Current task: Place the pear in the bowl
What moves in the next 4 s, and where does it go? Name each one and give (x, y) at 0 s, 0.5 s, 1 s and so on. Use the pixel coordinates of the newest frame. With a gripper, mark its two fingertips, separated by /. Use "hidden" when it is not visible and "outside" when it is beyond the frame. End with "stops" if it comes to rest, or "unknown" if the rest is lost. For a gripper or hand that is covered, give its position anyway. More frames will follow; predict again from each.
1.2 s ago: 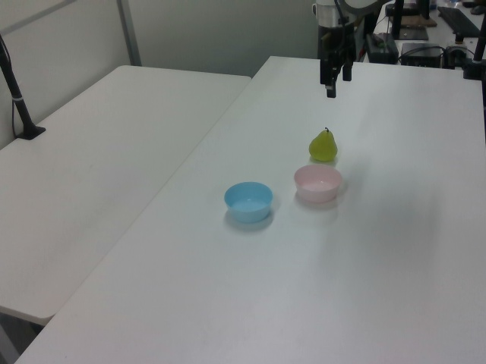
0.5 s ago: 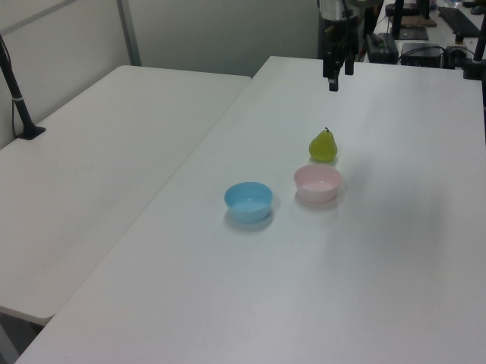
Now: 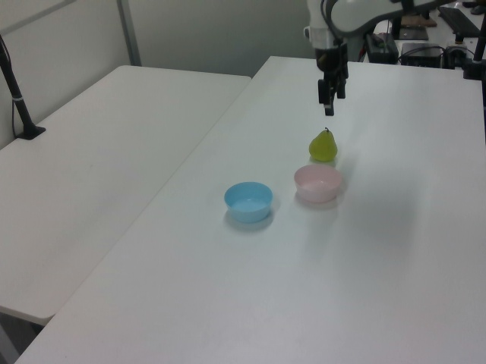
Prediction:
green pear: (323, 147) (323, 147) (323, 146) (322, 137) (321, 98) (319, 114) (320, 147) (319, 173) (318, 178)
gripper: (341, 100)/(331, 116) (331, 130)/(322, 147) (331, 139)/(323, 157) (327, 138)/(321, 150) (329, 92)/(321, 104) (324, 114)/(318, 127) (326, 146)/(322, 160) (324, 162)/(319, 182) (319, 148)/(311, 169)

